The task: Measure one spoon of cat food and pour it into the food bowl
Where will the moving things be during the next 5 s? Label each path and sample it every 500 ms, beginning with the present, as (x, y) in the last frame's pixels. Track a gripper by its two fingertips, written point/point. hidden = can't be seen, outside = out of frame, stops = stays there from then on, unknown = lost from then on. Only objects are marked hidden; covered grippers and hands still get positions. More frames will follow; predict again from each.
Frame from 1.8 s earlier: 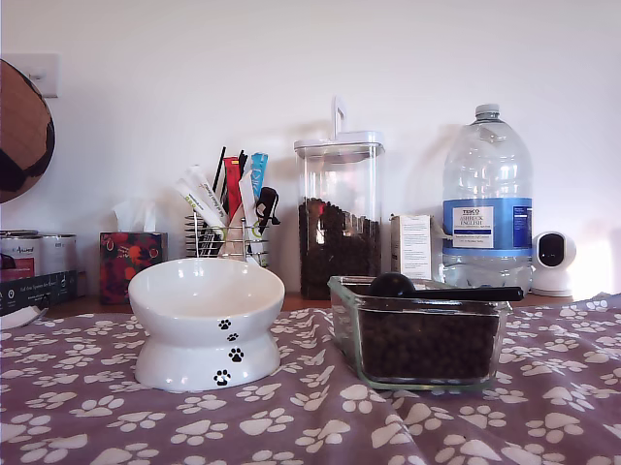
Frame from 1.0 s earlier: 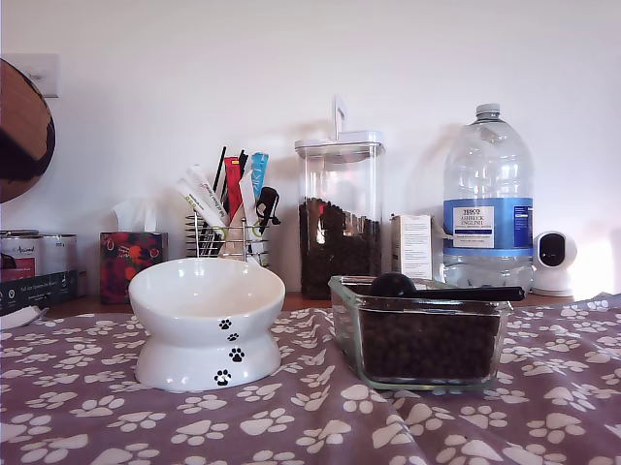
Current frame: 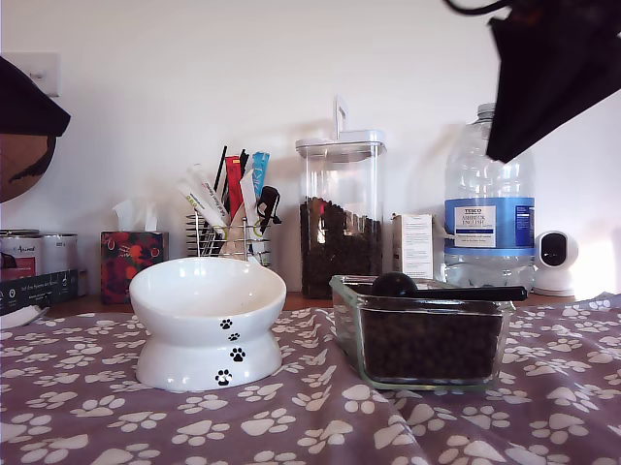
left gripper: (71, 117)/(61, 136) (71, 116)/(61, 136) (71, 116)/(61, 136) (71, 116)/(61, 136) (70, 116)/(61, 136) (70, 116)/(61, 136) (68, 123)/(59, 141) (65, 130)/(56, 148) (64, 132)/(54, 150) stops
right gripper: (488, 155)/(504, 162) (440, 222)/(459, 225) (446, 261)/(465, 261) (450, 283)/(469, 282) (455, 305)/(474, 303) (455, 305)/(470, 305) (452, 295)/(464, 295) (447, 293)/(464, 291) (444, 293)/(464, 291) (443, 298)/(463, 297) (444, 305)/(464, 304)

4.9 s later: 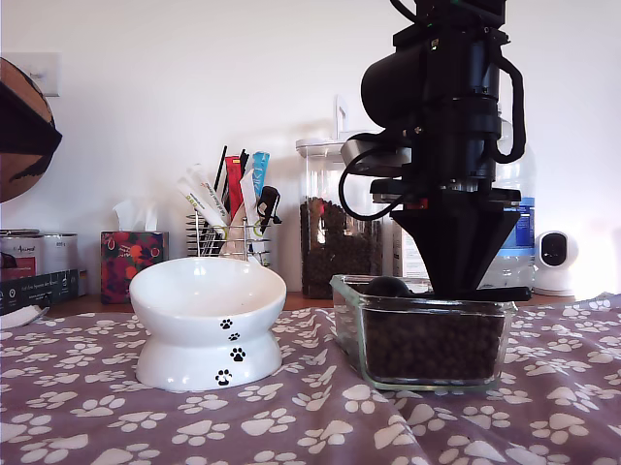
black measuring spoon: (439, 295) (439, 294) (434, 281) (427, 243) (418, 189) (409, 143) hidden hidden hidden hidden hidden
left gripper: (62, 136)/(52, 154) (62, 136)/(52, 154) (63, 135)/(53, 153) (67, 133)/(57, 152) (83, 111)/(75, 130) (101, 81)/(94, 101) outside outside outside outside outside
right gripper: (443, 306)/(463, 305) (448, 301)/(467, 301) (444, 289)/(461, 289) (436, 252)/(450, 253) (425, 200)/(440, 204) (415, 159)/(431, 166) outside outside outside outside outside

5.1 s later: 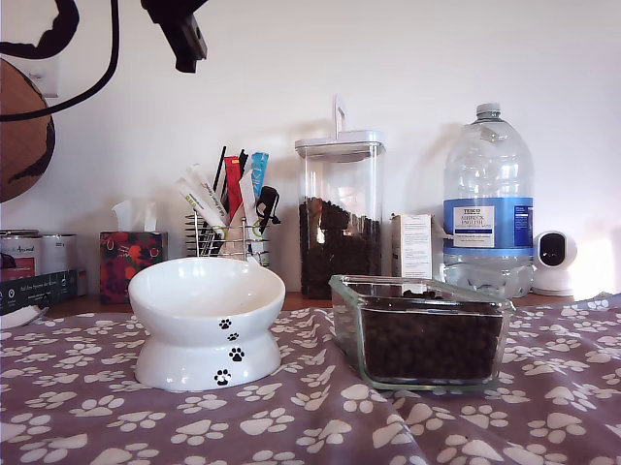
black measuring spoon: hidden hidden hidden (303, 8) (328, 21) (360, 38) (391, 55) (403, 61) (409, 63) (420, 52) (433, 16)
left gripper: outside outside outside (326, 27)/(319, 52) (345, 58)/(335, 79) (368, 96)/(355, 113) (391, 135)/(375, 147) (397, 145)/(380, 156) (405, 143)/(386, 157) (409, 100)/(383, 129) (359, 21)/(346, 60)
right gripper: outside outside outside (391, 0)/(393, 26) (387, 13)/(398, 45) (382, 30)/(403, 69) (377, 47)/(409, 93) (376, 64)/(399, 95) (380, 79)/(391, 94) (393, 70)/(400, 88) (392, 22)/(397, 32)

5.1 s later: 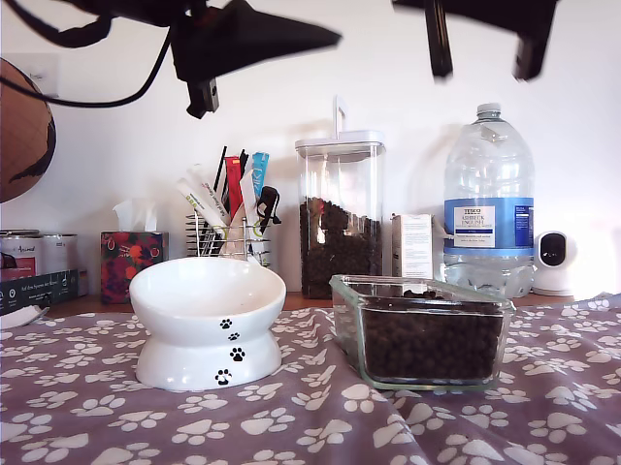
black measuring spoon: (434, 4) (389, 3) (352, 2) hidden hidden (341, 1) (320, 10) (287, 40) (281, 58) (296, 101) (309, 109)
left gripper: (347, 0)/(340, 39) (343, 0)/(345, 17) (342, 0)/(350, 2) (327, 0)/(334, 1) (322, 0)/(329, 0) (335, 0)/(339, 0) (348, 29)/(345, 47) (329, 59)/(325, 79) (334, 65)/(332, 81) (355, 100)/(346, 111) (367, 105)/(358, 115)
right gripper: (390, 0)/(393, 3) outside outside outside outside outside (403, 17)/(413, 75) (401, 17)/(427, 54) (394, 3)/(420, 18) (371, 30)/(406, 47) (362, 61)/(399, 73)

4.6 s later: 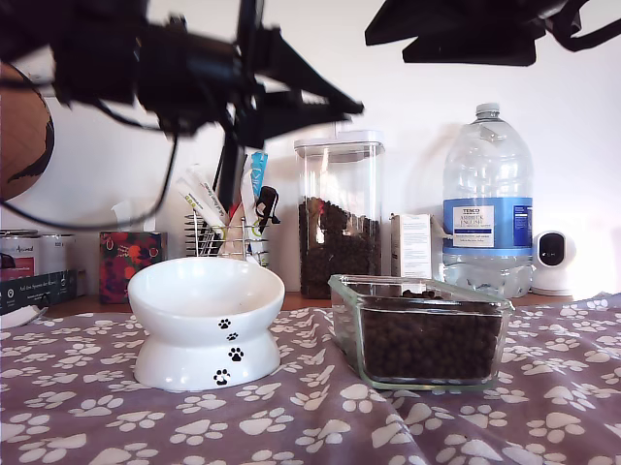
black measuring spoon: (300, 110) (311, 109) (323, 107) (344, 102) (341, 96) (338, 90) (343, 92) (383, 127) (390, 178) (430, 181) (440, 210)
left gripper: (360, 108)/(349, 118) (369, 104)/(360, 114) (378, 99)/(371, 110) (394, 89)/(388, 104) (393, 73)/(388, 100) (391, 57)/(387, 96) (391, 47)/(387, 97) (393, 62)/(387, 114) (345, 100)/(344, 113) (263, 78)/(259, 91) (173, 72)/(166, 87)
right gripper: (366, 38)/(404, 56) (361, 67)/(398, 77) (356, 97)/(393, 99) (360, 92)/(376, 98) (361, 90)/(374, 96) (361, 88)/(371, 94) (370, 92)/(378, 98) (411, 123)/(425, 128) (430, 159)/(444, 164) (483, 139)/(496, 142) (479, 164)/(492, 166)

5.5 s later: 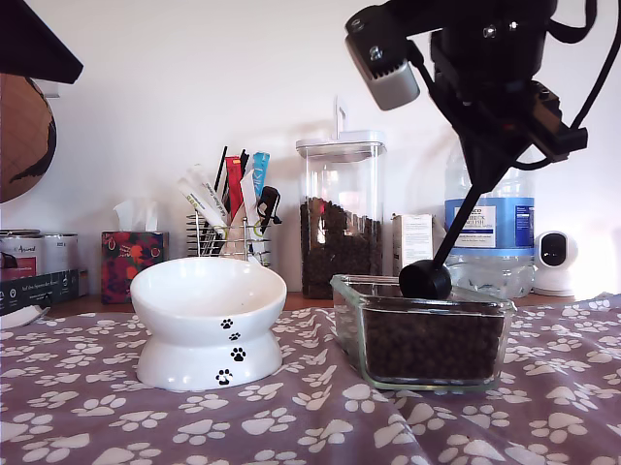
black measuring spoon: (450, 239) (443, 253) (436, 267) (433, 277) (438, 285) (444, 290) (446, 291) (449, 261) (410, 226) (337, 192) (281, 173)
left gripper: (82, 66)/(73, 82) (80, 63)/(70, 80) (77, 61)/(68, 77) (74, 63)/(64, 79) (74, 63)/(64, 79) (73, 64)/(63, 81) (73, 64)/(63, 81) (71, 68)/(60, 85) (65, 77)/(54, 94) (57, 87)/(45, 103) (50, 92)/(40, 107)
right gripper: (475, 188)/(488, 190) (464, 201)/(476, 203) (453, 214)/(465, 216) (447, 229)/(460, 232) (461, 258)/(478, 256) (472, 271)/(491, 268) (475, 273)/(495, 270) (479, 237)/(500, 235) (440, 199)/(457, 202) (365, 169)/(381, 175) (314, 149)/(331, 157)

